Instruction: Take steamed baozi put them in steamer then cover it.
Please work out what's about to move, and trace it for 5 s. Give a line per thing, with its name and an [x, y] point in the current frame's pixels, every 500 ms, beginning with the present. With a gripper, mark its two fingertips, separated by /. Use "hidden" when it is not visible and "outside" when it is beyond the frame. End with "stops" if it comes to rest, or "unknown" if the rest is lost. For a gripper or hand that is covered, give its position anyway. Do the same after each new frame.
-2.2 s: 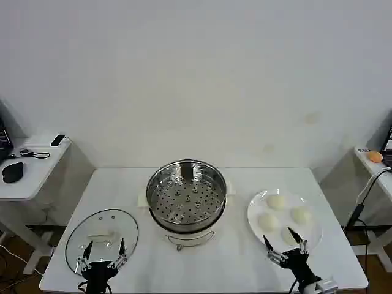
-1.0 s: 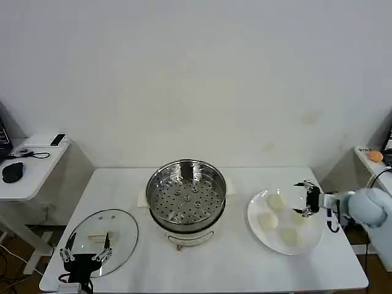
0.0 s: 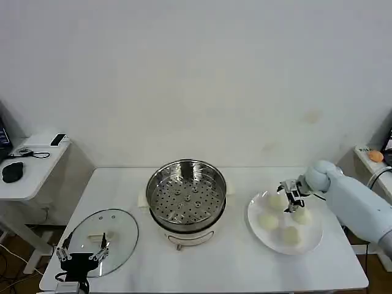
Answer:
white baozi: [276, 202] [276, 202] [274, 193] [263, 167] [225, 151] [204, 166] [186, 178] stops
robot's left gripper: [76, 230]/[105, 230] [78, 230]/[106, 231] [78, 229]/[107, 230] [79, 227]/[107, 228] [74, 228]/[103, 228] [70, 229]/[99, 229] [70, 229]/[98, 228] [69, 230]/[98, 229] [72, 227]/[100, 227] [75, 221]/[103, 222] [69, 219]/[98, 220]
robot's right gripper: [281, 212]/[276, 196] [279, 211]/[275, 198] [280, 204]/[276, 190] [264, 172]/[259, 158] [220, 159]/[212, 145] [195, 178]/[183, 168] [192, 184]/[178, 176] [192, 186]/[175, 177] [201, 170]/[184, 158] [253, 178]/[242, 160] [276, 217]/[268, 197]

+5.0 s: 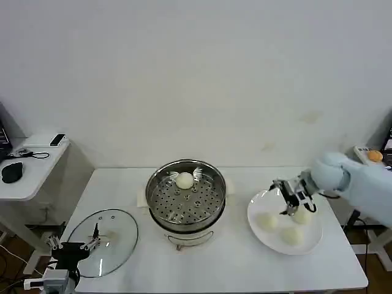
white baozi: [268, 221] [267, 221] [267, 221] [267, 221] [263, 195] [234, 169] [184, 169] [166, 189] [165, 195] stops
robot's left gripper: [69, 219]/[98, 220] [66, 222]/[95, 223] [64, 223]/[93, 224] [64, 223]/[93, 224] [64, 220]/[93, 221] [66, 217]/[95, 218] [60, 215]/[90, 216] [58, 216]/[88, 216] [58, 216]/[88, 217] [59, 216]/[89, 217] [65, 215]/[94, 216]
robot's right gripper: [276, 217]/[268, 197] [276, 230]/[270, 211] [270, 231]/[265, 215] [268, 229]/[264, 215] [268, 205]/[265, 191] [236, 172]/[234, 156] [180, 180]/[178, 164] [164, 201]/[163, 186] [164, 208]/[163, 188] [168, 200]/[166, 180] [213, 188]/[208, 167]

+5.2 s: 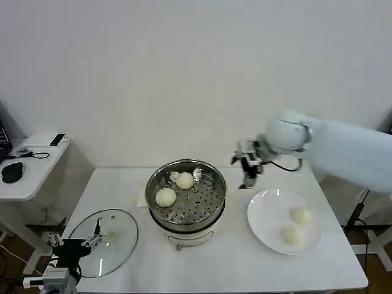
white baozi: [292, 235] [292, 235] [292, 235] [292, 232] [293, 228] [293, 225] [261, 211] [229, 197] [197, 183] [188, 200] [185, 210]
robot's left gripper: [69, 215]/[98, 216] [71, 220]/[100, 221] [69, 222]/[97, 224] [67, 224]/[95, 225] [67, 223]/[96, 225] [68, 222]/[96, 224] [68, 221]/[97, 222] [62, 221]/[91, 222] [54, 224]/[84, 224] [50, 225]/[80, 225] [50, 226]/[80, 225]
robot's right gripper: [237, 190]/[231, 169] [283, 220]/[277, 199] [299, 244]/[290, 223] [298, 247]/[290, 227] [294, 246]/[288, 231] [293, 236]/[287, 220] [276, 194]/[273, 179] [236, 169]/[230, 153] [201, 193]/[191, 179] [192, 212]/[179, 200] [192, 222]/[177, 209]

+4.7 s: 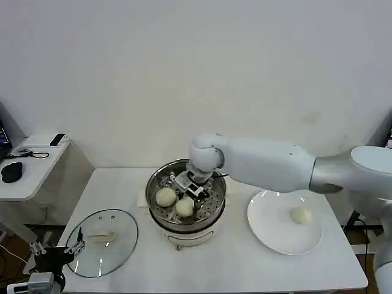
white baozi: [301, 214] [301, 214] [301, 214] [301, 214] [301, 214] [301, 214] [301, 214] [300, 210] [300, 205] [290, 197] [245, 176]
robot's left gripper: [50, 225]/[81, 224] [50, 225]/[80, 225] [51, 224]/[81, 223] [57, 221]/[86, 221] [68, 219]/[96, 221] [65, 219]/[94, 221] [65, 221]/[93, 222] [63, 222]/[91, 223] [64, 221]/[92, 222] [64, 219]/[92, 220] [65, 216]/[93, 218]
robot's right gripper: [191, 216]/[178, 205] [192, 222]/[175, 209] [194, 205]/[179, 189] [229, 182]/[219, 164] [282, 201]/[275, 182] [305, 223]/[298, 204] [306, 226]/[300, 207] [300, 226]/[295, 209] [300, 225]/[296, 211] [295, 209]/[290, 194] [254, 177]/[250, 161]

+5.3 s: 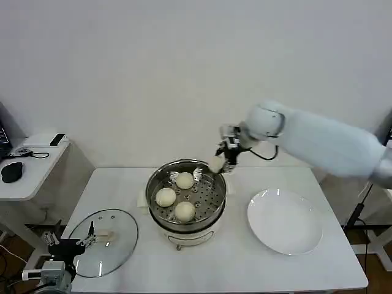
white baozi: [217, 164] [202, 180] [200, 186] [201, 189] stops
robot's left gripper: [65, 217]/[92, 218] [64, 218]/[92, 219] [66, 218]/[93, 219] [66, 219]/[93, 219] [68, 218]/[96, 219] [71, 220]/[98, 222] [73, 218]/[98, 225] [85, 215]/[99, 228] [96, 225]/[104, 239] [100, 225]/[104, 240] [98, 222]/[102, 236]
robot's right gripper: [218, 174]/[215, 158] [195, 191]/[194, 176] [198, 199]/[197, 182] [197, 197]/[196, 178] [191, 183]/[195, 163] [195, 158]/[210, 141] [259, 164]/[281, 158] [290, 193]/[314, 191] [302, 206]/[328, 205] [301, 212]/[326, 211] [298, 216]/[324, 215]

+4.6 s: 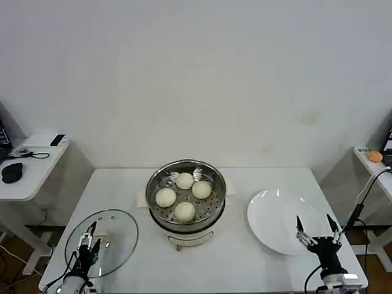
glass lid with cream handle: [102, 243] [102, 243] [100, 242] [95, 234] [88, 218] [96, 198] [127, 188] [158, 185] [177, 188] [185, 191] [186, 192]
robot's left gripper: [100, 225]/[104, 240] [97, 220]/[101, 235] [100, 227]/[100, 227] [98, 223]/[98, 223] [84, 208]/[84, 208] [92, 181]/[92, 181] [124, 168]/[124, 168] [156, 165]/[156, 165] [179, 169]/[179, 169] [187, 171]/[187, 171] [189, 172]/[189, 172]
robot's right gripper: [301, 213]/[327, 212] [298, 217]/[323, 216] [295, 218]/[320, 217] [291, 216]/[316, 215] [285, 217]/[310, 214] [281, 221]/[305, 218] [276, 225]/[300, 221] [271, 227]/[295, 224] [266, 229]/[289, 225] [264, 230]/[286, 226] [263, 231]/[285, 226]

